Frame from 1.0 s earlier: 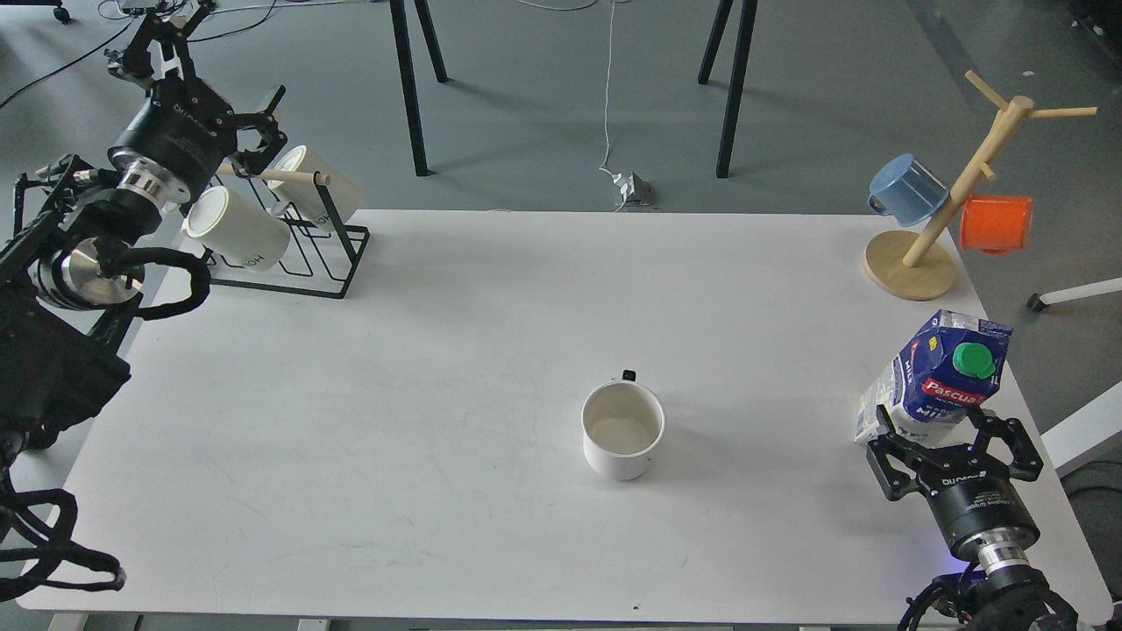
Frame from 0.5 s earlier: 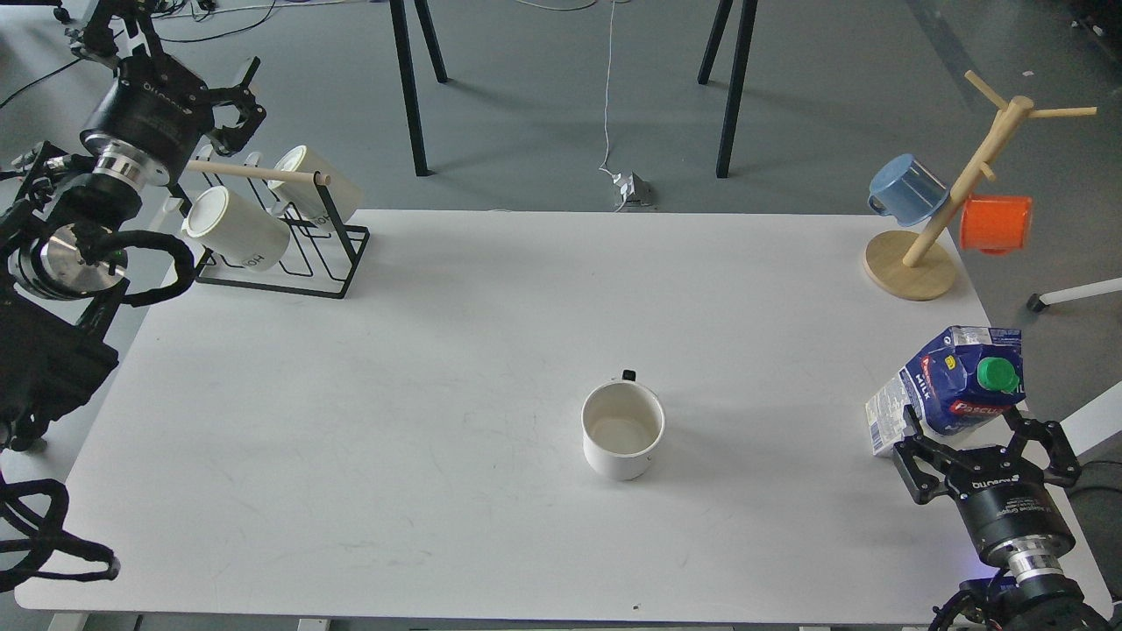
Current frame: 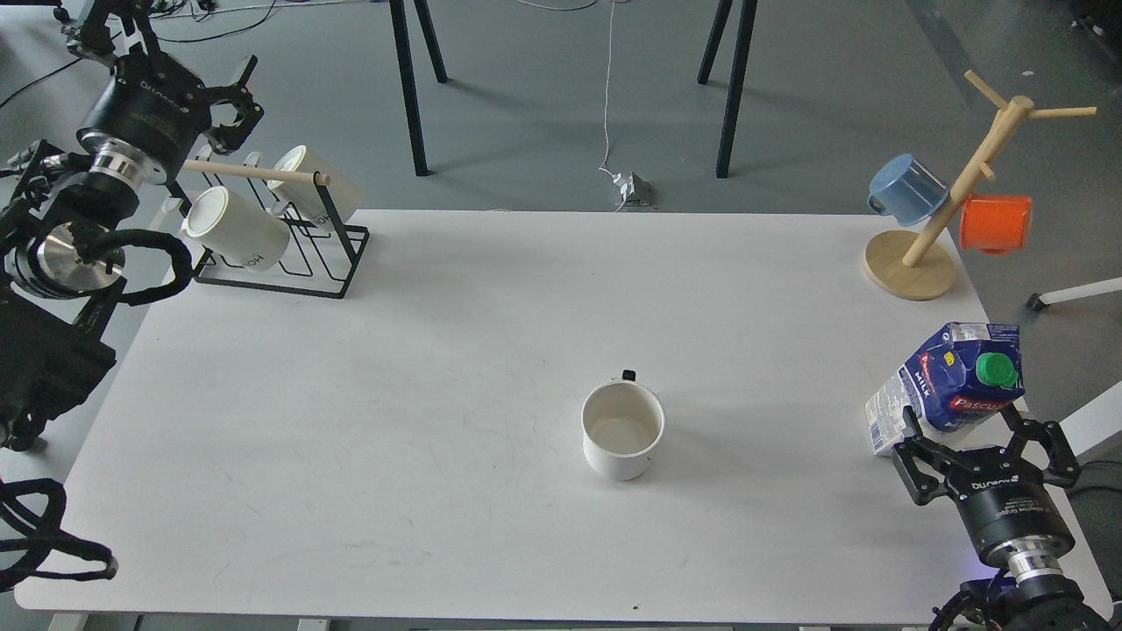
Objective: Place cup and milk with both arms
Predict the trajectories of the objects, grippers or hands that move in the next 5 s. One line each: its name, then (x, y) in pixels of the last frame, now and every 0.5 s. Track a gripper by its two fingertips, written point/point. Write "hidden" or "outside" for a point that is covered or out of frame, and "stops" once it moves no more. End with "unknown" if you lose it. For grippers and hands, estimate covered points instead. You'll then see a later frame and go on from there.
blue milk carton with green cap: (943, 389) (942, 386) (902, 368) (793, 379) (725, 395) (710, 397) (712, 402) stops
robot's left gripper: outside/(259, 68) outside/(257, 68) outside/(259, 70) outside/(247, 68) outside/(250, 71) outside/(250, 72) outside/(250, 72) outside/(248, 71) outside/(246, 70) outside/(244, 66) outside/(224, 61)
robot's right gripper: (993, 402)/(907, 414) (979, 393)/(910, 402) (955, 372)/(899, 381) (817, 373)/(766, 391) (752, 389)/(702, 411) (733, 389)/(681, 412) (740, 388)/(669, 421) (749, 408)/(675, 440) (794, 462)/(719, 496) (1008, 418)/(924, 465) outside/(1022, 211)

